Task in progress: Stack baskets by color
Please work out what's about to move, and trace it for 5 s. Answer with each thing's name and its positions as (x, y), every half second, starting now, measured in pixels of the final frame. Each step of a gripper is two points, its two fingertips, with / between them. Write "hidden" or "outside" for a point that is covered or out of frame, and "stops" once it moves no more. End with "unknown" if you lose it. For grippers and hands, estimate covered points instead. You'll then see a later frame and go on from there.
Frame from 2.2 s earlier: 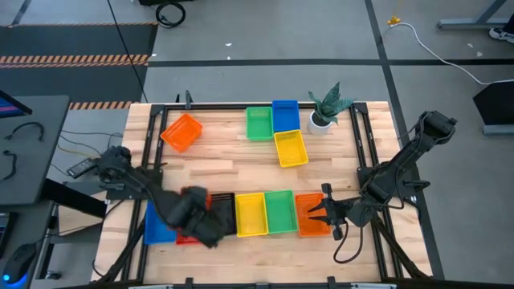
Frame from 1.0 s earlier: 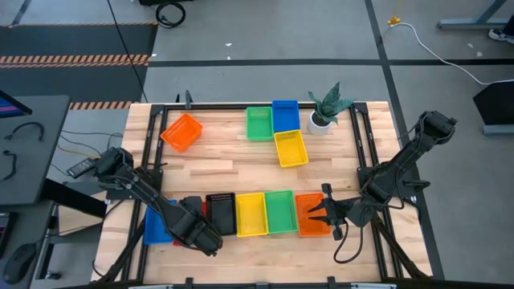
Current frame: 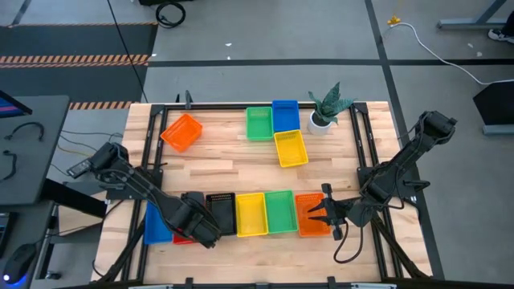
robot's left gripper: (199, 221)/(200, 221) (200, 222)/(202, 222) (195, 211)/(206, 214) (219, 207)/(219, 207) (266, 167)/(267, 168) (231, 147)/(236, 150) (191, 144)/(200, 148) (179, 148)/(187, 151) (190, 143)/(197, 146) (183, 144)/(193, 147) (189, 148)/(191, 149)
robot's right gripper: (308, 218)/(307, 213) (308, 218)/(307, 213) (308, 218)/(307, 213) (308, 219)/(307, 213) (309, 224)/(307, 218) (307, 202)/(307, 197) (305, 204)/(305, 203) (309, 215)/(309, 215) (334, 231)/(334, 231) (332, 226)/(332, 226) (332, 226)/(332, 226)

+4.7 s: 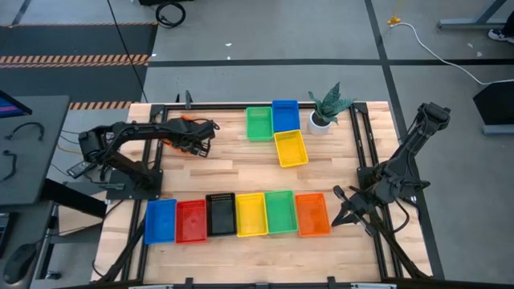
orange plastic basket: (181, 134) (182, 136) (235, 145) (288, 189) (303, 189) (302, 190) (304, 193) (307, 201) (310, 209) (312, 214) (312, 214)
robot's left gripper: (185, 145)/(193, 148) (189, 151)/(190, 151) (225, 160)/(225, 160) (269, 192)/(269, 192) (283, 189)/(282, 190) (282, 189)/(281, 190) (277, 174)/(275, 179) (250, 161)/(251, 167) (251, 167)/(251, 172) stops
robot's right gripper: (332, 226)/(332, 226) (332, 226)/(332, 226) (332, 226)/(332, 226) (331, 222)/(330, 222) (318, 214)/(313, 205) (316, 206)/(312, 199) (323, 222)/(323, 222) (321, 228)/(320, 228) (316, 232)/(316, 231) (317, 235)/(316, 231) (337, 257)/(333, 250)

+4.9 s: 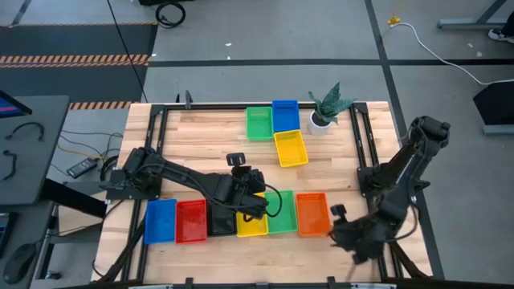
robot's left gripper: (251, 168)/(251, 172) (251, 171)/(251, 175) (251, 171)/(251, 174) (251, 172)/(251, 174) (250, 175)/(251, 177) (251, 175)/(251, 177) (250, 185)/(251, 187) (250, 188)/(250, 189) (252, 186)/(252, 188) (264, 161)/(265, 164) (264, 134)/(267, 143)
robot's right gripper: (332, 246)/(328, 237) (328, 249)/(328, 249) (325, 239)/(325, 239) (329, 235)/(329, 234) (330, 215)/(330, 215) (324, 216)/(324, 216) (326, 223)/(326, 222) (329, 225)/(329, 225) (337, 217)/(337, 216) (324, 215)/(324, 214) (328, 223)/(327, 222)

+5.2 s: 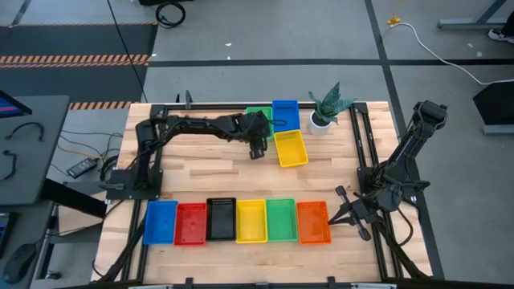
green plastic basket: (259, 124) (257, 125) (263, 152) (271, 181) (279, 209) (281, 218) stops
robot's left gripper: (261, 134)/(263, 142) (260, 141)/(260, 142) (263, 169)/(263, 169) (293, 229)/(293, 230) (286, 234)/(286, 235) (282, 236)/(282, 237) (283, 228)/(285, 234) (282, 227)/(286, 239) (283, 236)/(284, 240) (279, 226)/(280, 232) (263, 207)/(263, 208)
robot's right gripper: (328, 225)/(328, 224) (332, 230)/(332, 229) stops

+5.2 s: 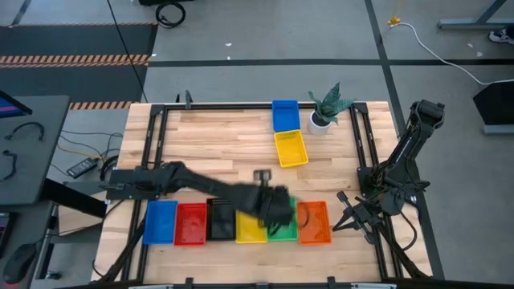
yellow plastic basket: (291, 149) (291, 149) (291, 149) (288, 152) (264, 183) (252, 209) (253, 218) stops
robot's left gripper: (271, 193)/(271, 194) (295, 159)/(296, 162) (290, 161)/(291, 169) (294, 169)/(294, 169) (261, 201)/(261, 201) (253, 231)/(253, 232) (253, 237)/(253, 238) (254, 239)/(254, 241) (250, 235)/(251, 242) (261, 235)/(262, 240) (259, 237)/(259, 239)

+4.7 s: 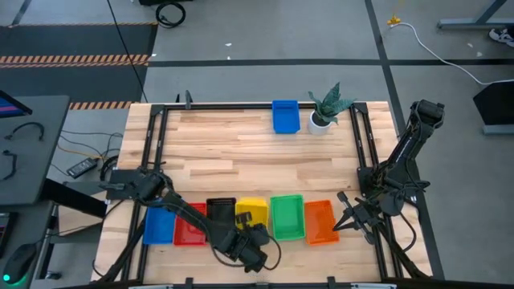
yellow plastic basket: (251, 219) (252, 214) (253, 208) (253, 206) (252, 212) (252, 216) (252, 219) stops
yellow plastic basket: (251, 220) (252, 215) (253, 209) (253, 207) (252, 212) (252, 217) (252, 220) stops
robot's left gripper: (259, 237)/(260, 240) (264, 228)/(264, 229) (260, 221)/(260, 221) (260, 218)/(260, 218) (253, 224)/(253, 224) (251, 237)/(251, 237) (258, 222)/(258, 222) (258, 221)/(258, 222) (257, 214)/(257, 214) (250, 209)/(250, 209) (254, 209)/(254, 210)
robot's right gripper: (333, 231)/(332, 231) (332, 230)/(332, 229) (332, 229)/(331, 228) (332, 229)/(331, 228) (332, 229)/(331, 229) (332, 229)/(331, 229) (333, 219)/(333, 219) (342, 218)/(342, 218) (327, 208)/(327, 208) (325, 212)/(325, 212) (329, 214)/(329, 214)

